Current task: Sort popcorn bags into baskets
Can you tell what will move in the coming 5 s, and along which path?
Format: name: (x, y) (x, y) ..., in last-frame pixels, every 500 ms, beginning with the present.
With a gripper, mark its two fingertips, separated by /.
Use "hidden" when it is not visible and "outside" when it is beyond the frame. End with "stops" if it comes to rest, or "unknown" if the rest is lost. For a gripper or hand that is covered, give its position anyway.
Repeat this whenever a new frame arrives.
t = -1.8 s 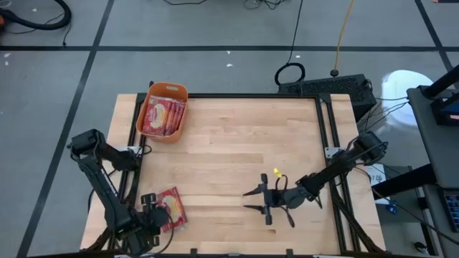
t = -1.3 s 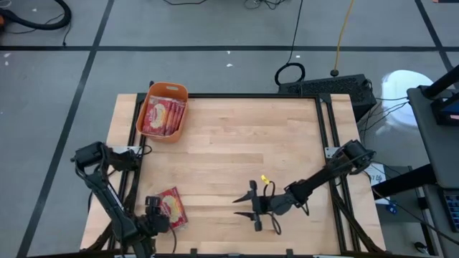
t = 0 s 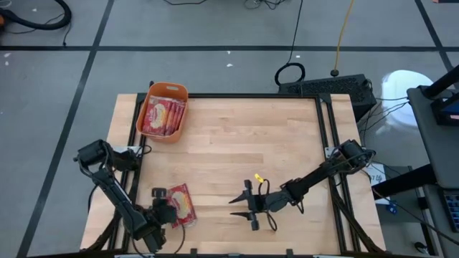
red popcorn bag: (181, 206) (181, 206) (181, 206) (184, 205) (190, 203) (197, 206) (207, 207) (218, 206) (229, 204) (240, 204) (249, 206)
robot's left gripper: (169, 202)/(168, 209) (161, 209)/(161, 214) (166, 207)/(167, 215) (175, 200)/(172, 209) (181, 206)/(180, 207) (186, 208)/(186, 209) (196, 212)/(196, 212) (217, 210)/(217, 210) (223, 205)/(223, 207) (220, 203)/(222, 214) (225, 200)/(227, 209)
robot's right gripper: (230, 213)/(229, 203) (206, 215)/(204, 206) (199, 215)/(197, 206) (199, 210)/(198, 201) (202, 209)/(201, 200) (215, 205)/(214, 196) (232, 216)/(231, 206) (229, 213)/(228, 204) (229, 208)/(229, 206) (234, 203)/(234, 202) (250, 205)/(250, 205)

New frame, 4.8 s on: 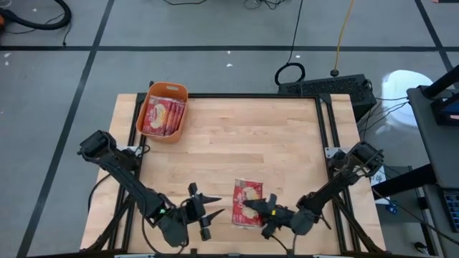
red popcorn bag: (247, 204) (252, 209) (250, 205) (248, 199) (246, 190) (244, 185) (243, 183) (244, 185) (242, 182) (223, 160) (198, 128)
robot's left gripper: (221, 199)/(224, 209) (232, 193)/(234, 198) (242, 195)/(243, 197) (223, 177)/(226, 184) (226, 161)/(232, 173) (236, 168)/(242, 179) (240, 171)/(243, 177) (242, 175)/(242, 176) (244, 177)/(244, 178) (226, 151)/(227, 152) (194, 121)/(195, 122)
robot's right gripper: (244, 203)/(244, 202) (249, 208)/(249, 208) (246, 203)/(245, 203) (246, 197)/(246, 197) (243, 189)/(242, 189) (241, 183)/(240, 183) (240, 181)/(240, 181) (240, 181)/(240, 181) (244, 190)/(245, 189) (246, 201)/(249, 193) (248, 203)/(252, 193)

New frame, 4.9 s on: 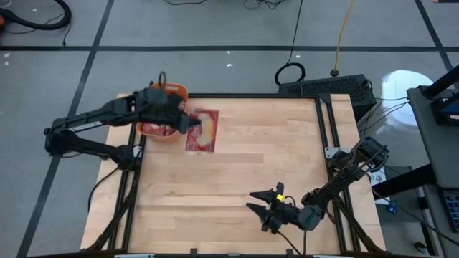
red popcorn bag: (202, 130) (183, 120) (169, 114) (158, 111) (157, 113) (156, 114) (156, 115) (160, 118) stops
robot's left gripper: (201, 124)/(202, 124) (181, 109)/(182, 110) (167, 105)/(168, 106) (156, 101)/(157, 102) (156, 102)/(158, 102) (156, 103)/(158, 103) (156, 104)/(157, 104) (153, 102)/(159, 105) (165, 104)/(171, 108) (180, 115)/(187, 119) (181, 116)/(183, 117)
robot's right gripper: (247, 204)/(251, 194) (250, 198)/(253, 188) (250, 186)/(253, 177) (247, 187)/(250, 177) (247, 187)/(250, 177) (247, 187)/(250, 177) (247, 187)/(250, 177) (247, 187)/(250, 177) (247, 186)/(249, 176) (246, 182)/(248, 172) (245, 182)/(248, 171)

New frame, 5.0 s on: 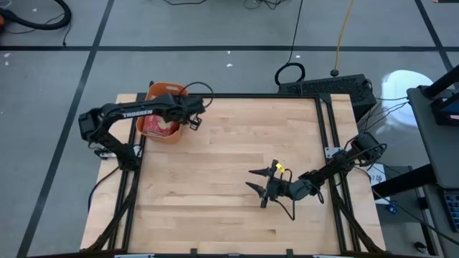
robot's left gripper: (181, 116)/(183, 117) (171, 114)/(172, 114) (197, 117)/(198, 117) (212, 151)/(212, 151) (211, 155)/(211, 156) (210, 158)/(211, 159) (195, 155)/(195, 156) (191, 157)/(191, 158) (188, 160)/(188, 160) (184, 157)/(184, 157) (184, 156)/(184, 157)
robot's right gripper: (245, 182)/(248, 171) (245, 181)/(248, 171) (247, 175)/(250, 167) (258, 165)/(258, 165) (268, 158)/(268, 158) (274, 157)/(274, 157) (277, 154)/(277, 154) (281, 152)/(281, 152) (283, 149)/(283, 149) (288, 151)/(288, 151) (288, 157)/(288, 157)

